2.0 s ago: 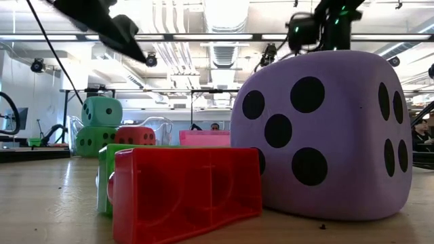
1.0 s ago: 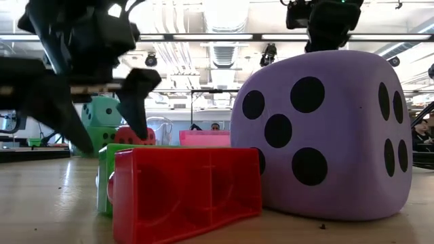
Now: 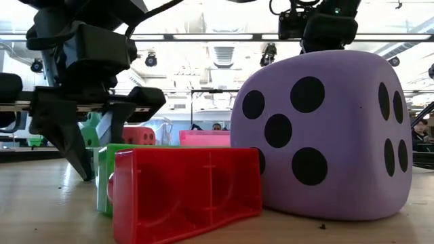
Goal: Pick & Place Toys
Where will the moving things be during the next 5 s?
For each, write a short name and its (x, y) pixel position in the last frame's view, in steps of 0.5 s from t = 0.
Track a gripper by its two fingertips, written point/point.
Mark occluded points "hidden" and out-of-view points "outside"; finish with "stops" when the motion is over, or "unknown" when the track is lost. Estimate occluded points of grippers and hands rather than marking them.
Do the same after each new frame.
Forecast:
pale white toy block: (105, 165) (109, 105) hidden hidden hidden hidden hidden hidden hidden hidden (256, 20)
robot's left gripper: (115, 174)/(90, 180) (108, 147)/(91, 147) outside outside outside outside outside outside outside outside (160, 62)/(149, 34)
robot's right gripper: (301, 93)/(299, 96) (284, 63)/(273, 71) outside outside outside outside outside outside outside outside outside

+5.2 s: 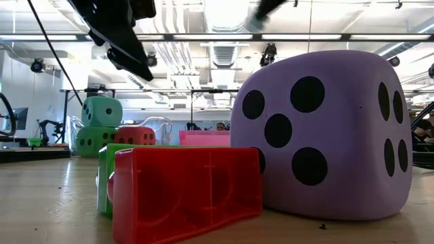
robot's left gripper: (152, 79)/(146, 61) (155, 83)/(148, 70) (150, 89)/(144, 77) (153, 88)/(147, 75) (153, 88)/(147, 75) (153, 88)/(147, 75) (153, 88)/(147, 75) (153, 88)/(147, 75) (160, 81)/(156, 66) (159, 86)/(152, 67) (148, 116)/(142, 104)
robot's right gripper: (258, 18)/(253, 22) (290, 64)/(293, 66) (312, 119)/(317, 119) (312, 130)/(316, 130) (314, 135)/(316, 135) (311, 140)/(314, 140) (311, 139)/(315, 140) (307, 136)/(313, 138) (313, 126)/(321, 128) (320, 101)/(326, 102) (304, 60)/(313, 68)

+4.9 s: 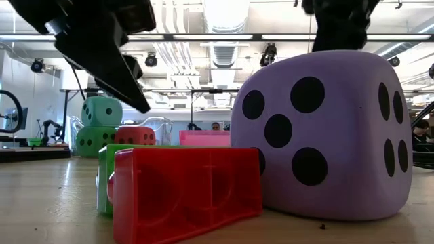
robot's left gripper: (150, 109)/(142, 96) (145, 133)/(138, 118) (146, 134)/(121, 117) (143, 166)/(117, 169) (145, 169)/(129, 174) (143, 170)/(138, 172) (149, 109)/(144, 103) outside outside outside outside
robot's right gripper: (311, 67)/(319, 74) (281, 57)/(291, 66) (275, 56)/(285, 65) (274, 54)/(283, 64) (274, 54)/(283, 64) (273, 53)/(282, 63) (251, 27)/(256, 39) outside outside outside outside

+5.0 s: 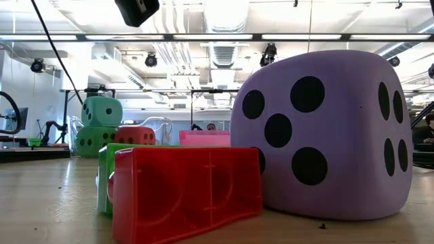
robot's left gripper: outside outside (169, 15)/outside (156, 71)/(145, 55) (158, 69)/(148, 52) (157, 69)/(147, 52) (154, 76)/(142, 62) stops
robot's right gripper: outside outside outside (267, 2)/(266, 7) (297, 65)/(302, 68) (301, 104)/(307, 105) (306, 132)/(310, 132) (308, 137)/(311, 137) (312, 140)/(315, 140) stops

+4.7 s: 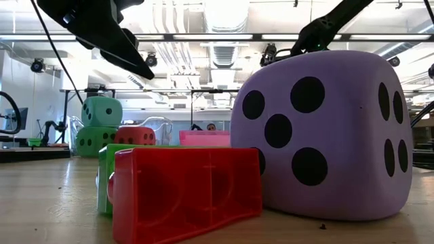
purple foam die: (321, 136) (321, 136) (321, 136) (321, 136) (321, 136) (321, 136) (321, 136) (315, 135) (305, 134) (303, 131) (308, 120)
red toy block: (186, 192) (186, 192) (186, 192) (186, 192) (186, 192) (186, 192) (186, 192) (175, 193) (158, 193) stops
green toy block: (156, 179) (156, 179) (156, 179) (156, 179) (156, 179) (156, 179) (156, 179) (156, 179) hidden hidden (193, 181)
robot's left gripper: (153, 77)/(142, 63) (159, 70)/(150, 51) (151, 66)/(143, 30) (152, 60)/(141, 28) (171, 53)/(156, 26) (168, 53)/(145, 22) (164, 55)/(135, 23) (164, 55)/(135, 22) (164, 55)/(135, 22) (164, 55)/(135, 22) (164, 56)/(139, 18)
robot's right gripper: (310, 139)/(315, 140) (312, 135)/(321, 137) (315, 107)/(324, 110) (324, 50)/(333, 68) (326, 6)/(332, 46) (321, 20)/(335, 71) (312, 55)/(332, 95) (319, 84)/(336, 122) (312, 92)/(323, 117) (312, 109)/(313, 110) (309, 121)/(309, 121)

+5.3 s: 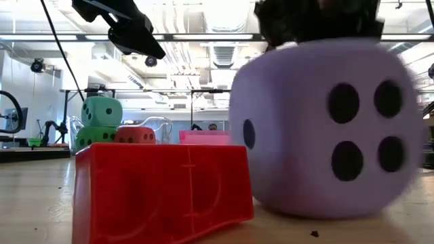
purple foam die: (325, 129) (348, 133) (348, 133) (340, 133) (275, 135) (190, 138) (176, 140) (180, 140) (184, 140) stops
robot's left gripper: (164, 55)/(138, 16) (181, 51)/outside (195, 58)/(155, 7) (179, 71)/(132, 28) (174, 78)/(125, 39) (175, 94)/(144, 68) (170, 109)/(157, 97) (178, 106)/(163, 99) (181, 105)/(173, 94) (178, 108)/(168, 93) (178, 110)/(171, 97)
robot's right gripper: (319, 122)/(319, 122) (302, 51)/(302, 51) (406, 11)/(406, 12) outside (326, 130)/(325, 130) (233, 128)/(233, 128) (225, 102)/(225, 103) (232, 81)/(232, 81) stops

